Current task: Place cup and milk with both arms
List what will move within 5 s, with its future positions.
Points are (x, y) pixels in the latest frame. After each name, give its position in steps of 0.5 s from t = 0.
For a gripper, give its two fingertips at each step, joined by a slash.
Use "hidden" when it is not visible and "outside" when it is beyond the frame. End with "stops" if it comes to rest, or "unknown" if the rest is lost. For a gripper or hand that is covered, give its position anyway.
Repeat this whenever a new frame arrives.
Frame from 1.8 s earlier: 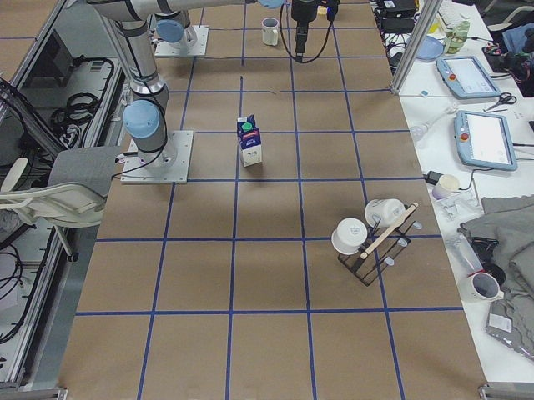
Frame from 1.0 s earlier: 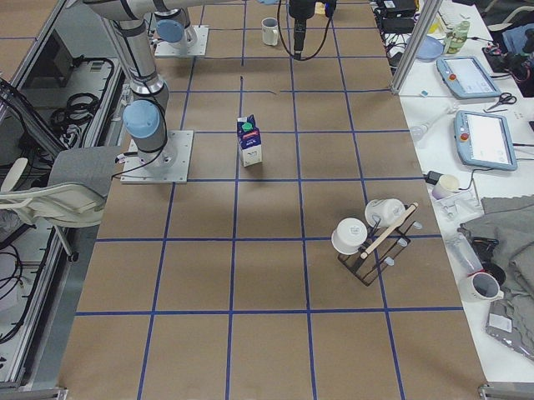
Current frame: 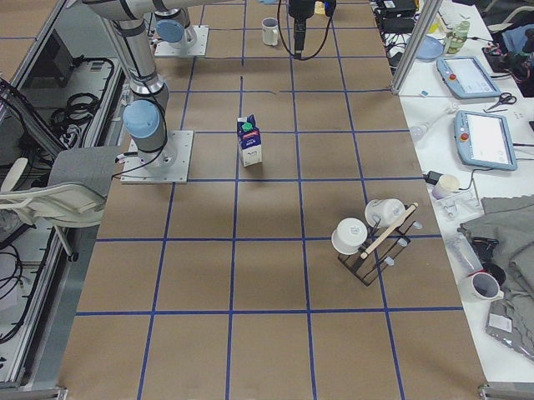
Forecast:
white cup: (270, 32) (270, 32) (270, 32) (270, 32) (270, 32) (270, 31) (272, 31) (272, 41) (271, 58) hidden hidden
robot's left gripper: outside outside outside outside (273, 7)/(273, 15) (272, 19)/(272, 24) (271, 23)/(271, 24) (273, 29)/(273, 29) (272, 46)/(273, 47) (266, 65)/(267, 65) (263, 71)/(263, 72)
robot's right gripper: (298, 43)/(298, 59) (298, 43)/(298, 59) (298, 43)/(298, 59) (298, 43)/(298, 59) (298, 44)/(298, 59) (298, 45)/(298, 60) (301, 54)/(302, 71) (298, 75)/(300, 93) (287, 82)/(295, 101) (264, 93)/(276, 111) (248, 105)/(258, 123)

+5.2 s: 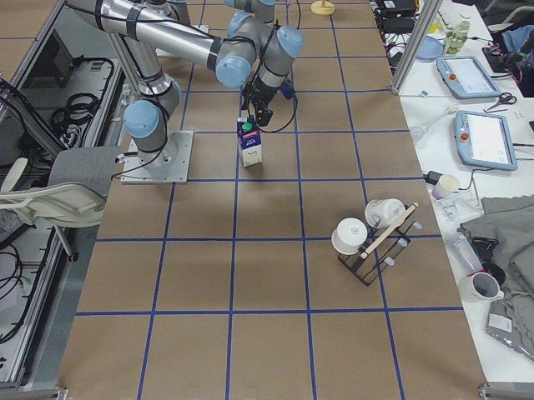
blue and white milk carton: (249, 142) (251, 142) (252, 142) (254, 141) (265, 128) (272, 115) (269, 104) (266, 92) (263, 85) stops
robot's left gripper: (264, 67)/(265, 71) (278, 37)/(282, 47) outside outside stops
robot's right gripper: (244, 110)/(254, 128) (242, 119)/(250, 136) (242, 124)/(248, 136) (247, 124)/(252, 133) (264, 110)/(267, 119) (266, 91)/(267, 99) (261, 73)/(261, 80) (259, 68)/(259, 75) (259, 68)/(259, 75) (262, 63)/(262, 77) (282, 42)/(282, 57)

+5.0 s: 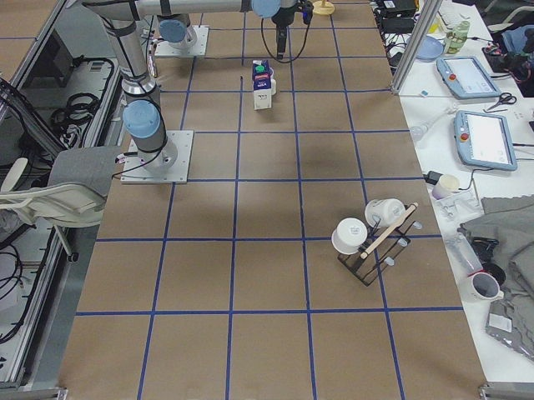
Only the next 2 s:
robot's right gripper: (280, 43)/(280, 58) (290, 38)/(291, 54) (296, 48)/(297, 66) (296, 48)/(297, 65) (300, 48)/(301, 65)

